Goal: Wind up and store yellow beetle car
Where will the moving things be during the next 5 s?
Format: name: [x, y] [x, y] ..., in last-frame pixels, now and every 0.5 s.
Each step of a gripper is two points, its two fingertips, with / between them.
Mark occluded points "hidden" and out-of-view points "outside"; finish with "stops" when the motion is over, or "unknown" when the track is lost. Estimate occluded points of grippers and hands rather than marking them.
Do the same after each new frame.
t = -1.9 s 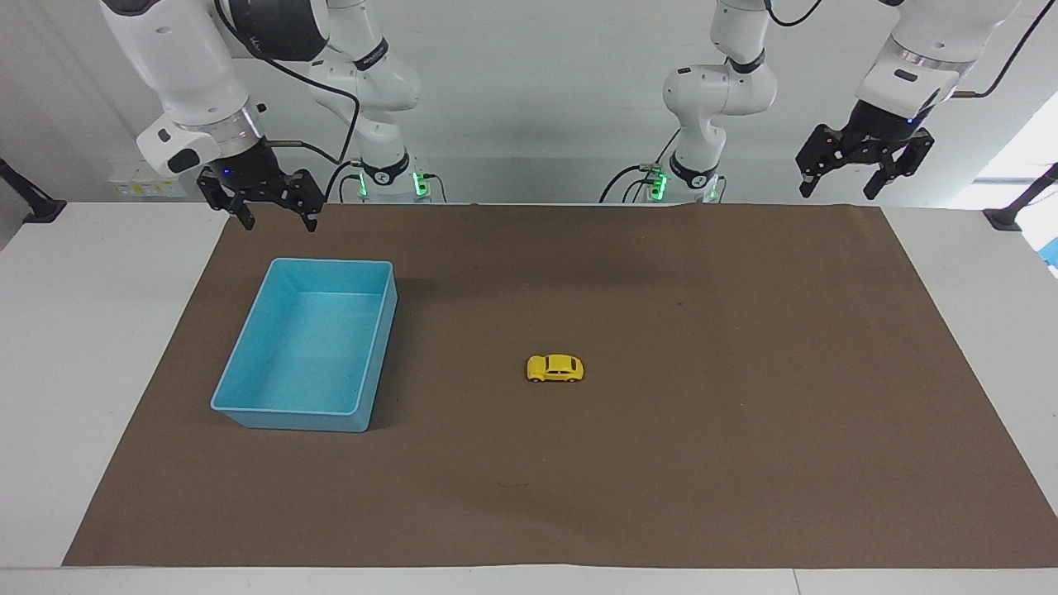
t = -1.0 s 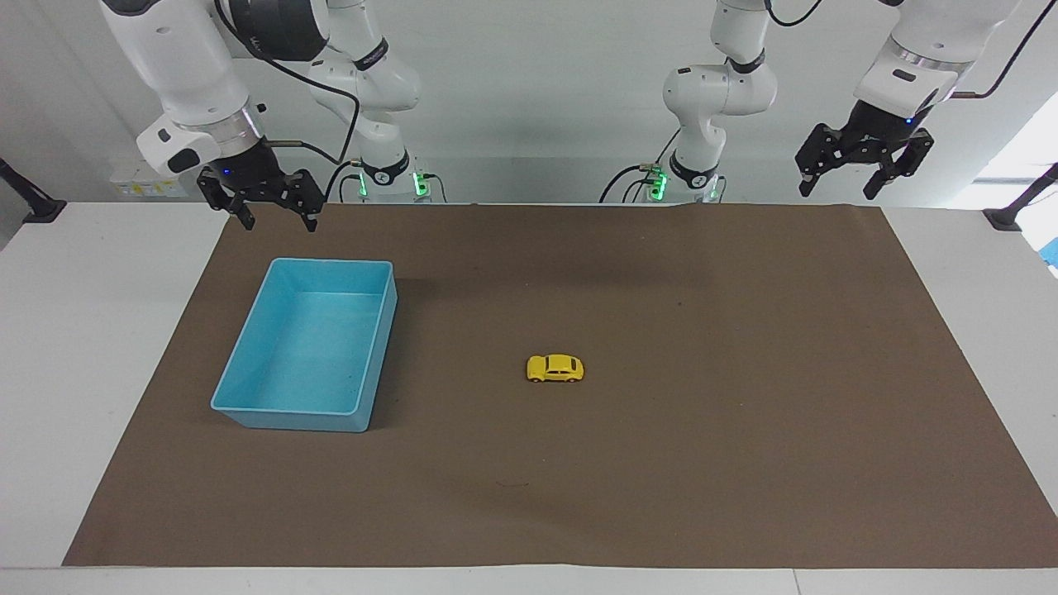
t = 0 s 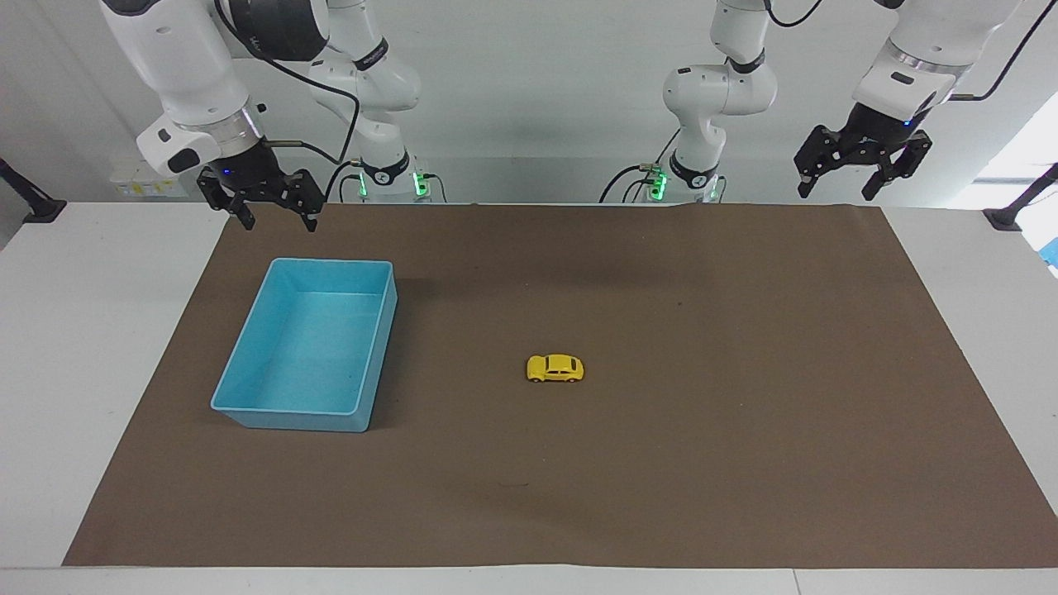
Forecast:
robot's left gripper: [807, 193]/[867, 195] [808, 196]/[868, 197] [808, 218]/[859, 208] [794, 249]/[829, 227] [780, 276]/[798, 244] [757, 299]/[756, 260] [716, 327]/[704, 284] [673, 348]/[659, 305] [662, 357]/[646, 314] [647, 371]/[626, 329] [609, 366]/[588, 325]

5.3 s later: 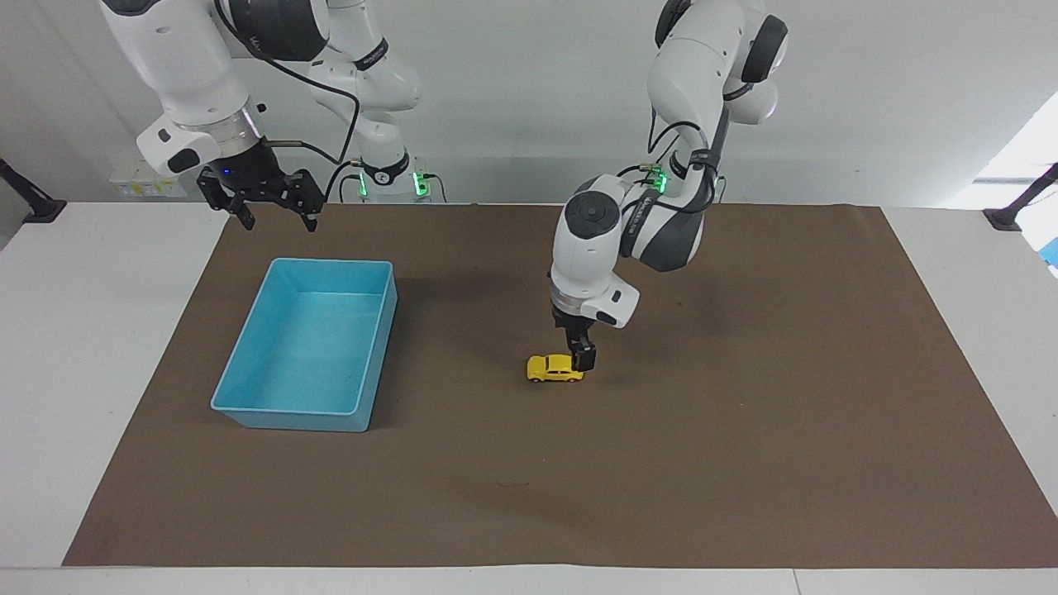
yellow beetle toy car: [555, 369] [555, 369] [555, 369] [555, 369] [568, 369] [603, 370] [645, 374] [663, 375] [653, 376] [546, 373] [413, 371]
robot's left gripper: [579, 368]/[563, 329] [566, 381]/[551, 342] [562, 380]/[552, 352] [559, 376]/[554, 359] [571, 375]/[566, 358] [608, 377]/[603, 360] [654, 381]/[648, 364] [670, 383]/[663, 365] [698, 400]/[681, 360] [701, 384]/[684, 343] [705, 379]/[688, 338]

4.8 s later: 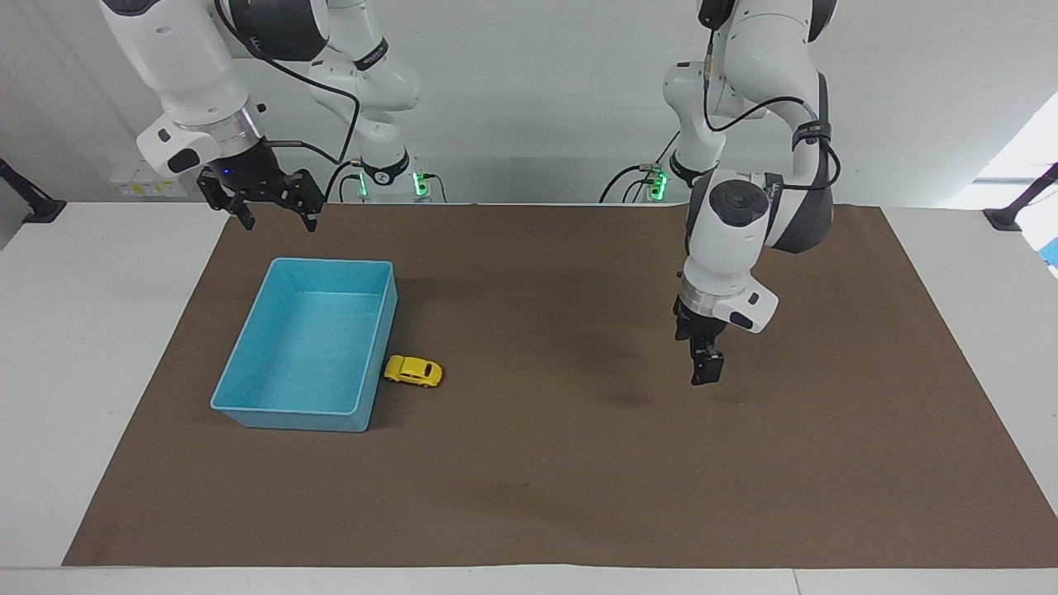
robot's left gripper: [699, 382]/[683, 342] [741, 357]/[729, 317] [748, 335]/[760, 301] [764, 316]/[805, 295] [805, 296]/[861, 288] [833, 243]/[893, 242] [823, 181]/[886, 182] stops
robot's right gripper: [252, 225]/[310, 227] [252, 225]/[310, 227] [252, 225]/[310, 227] [252, 225]/[310, 227] [247, 227]/[305, 230] [258, 244]/[315, 245] [280, 281]/[336, 282] [308, 318]/[359, 326] [343, 310]/[383, 334] [372, 301]/[394, 338] [398, 305]/[400, 348]

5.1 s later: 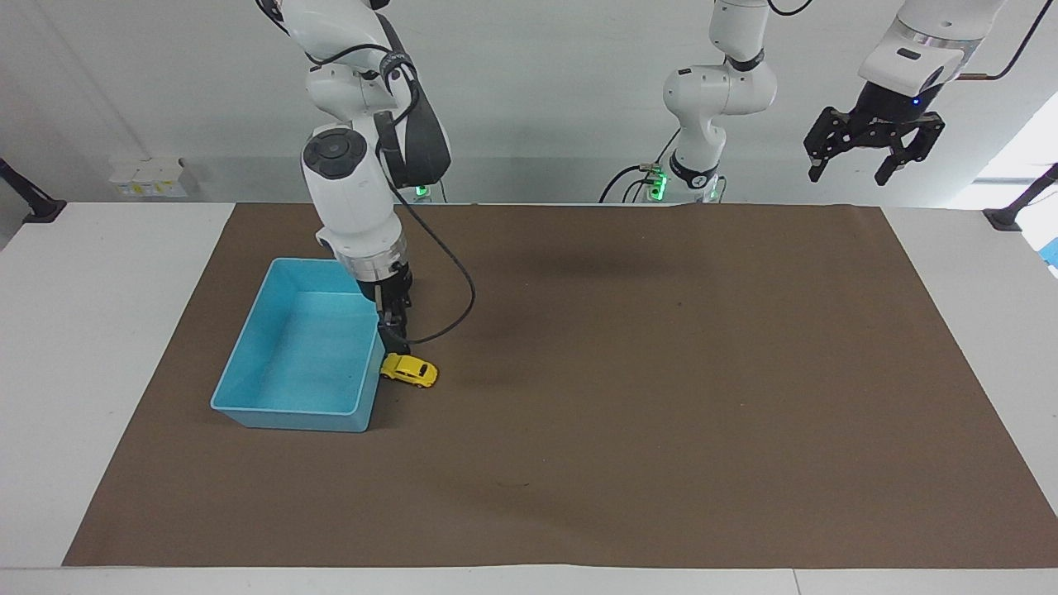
yellow beetle toy car: [408, 370] [408, 370] [408, 370] [408, 370] [410, 369] [414, 369] [433, 362] [444, 350] [429, 337] [406, 326] [359, 331]
robot's right gripper: [406, 310]/[404, 352] [411, 327]/[403, 369] [411, 340]/[403, 381] [412, 348]/[403, 387] [414, 359]/[409, 381] [414, 360]/[411, 380] [437, 354]/[436, 373] [447, 340]/[450, 358] [433, 321]/[442, 339] [402, 314]/[416, 329] [358, 318]/[377, 329]

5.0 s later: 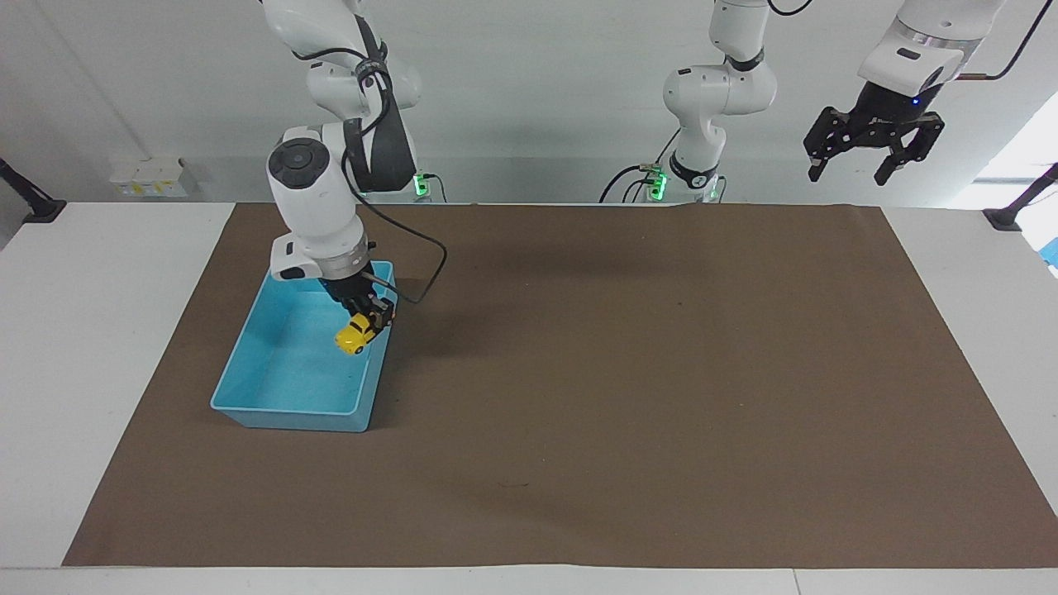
yellow beetle toy car: [360, 331] [327, 334] [311, 328] [305, 336] [312, 341] [317, 346] stops
robot's right gripper: [358, 318]/[377, 329] [323, 319]/[345, 327] [303, 315]/[327, 317] [297, 325]/[319, 326] [304, 331]/[326, 332] [309, 340]/[331, 339] [295, 341]/[341, 339] [286, 334]/[333, 333] [279, 312]/[328, 317] [284, 279]/[338, 284] [283, 263]/[339, 267]

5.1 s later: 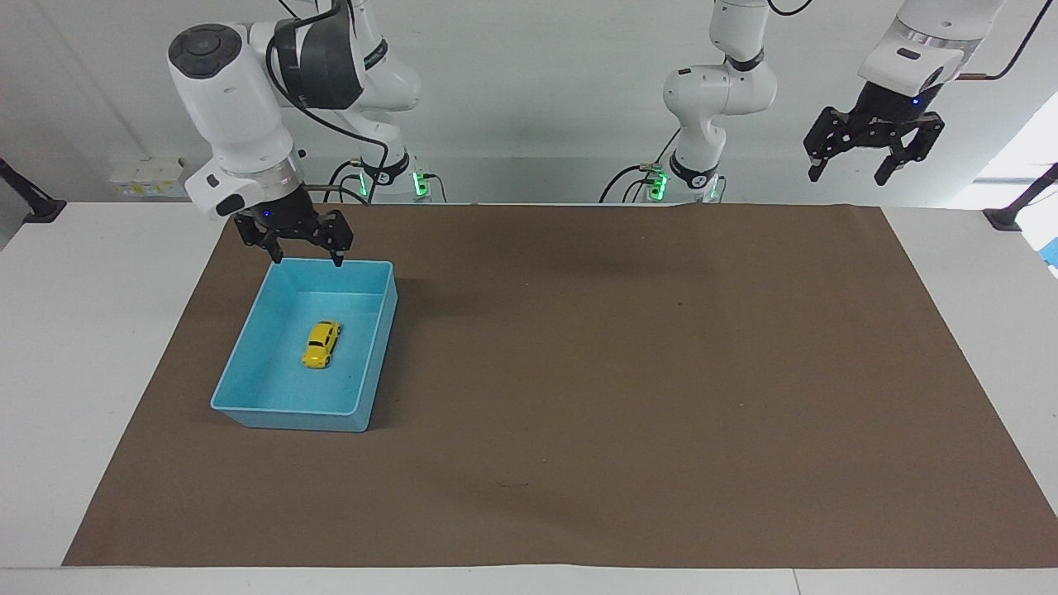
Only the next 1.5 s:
robot's right gripper: [281, 259]/[337, 263] [269, 227]/[327, 231] stops

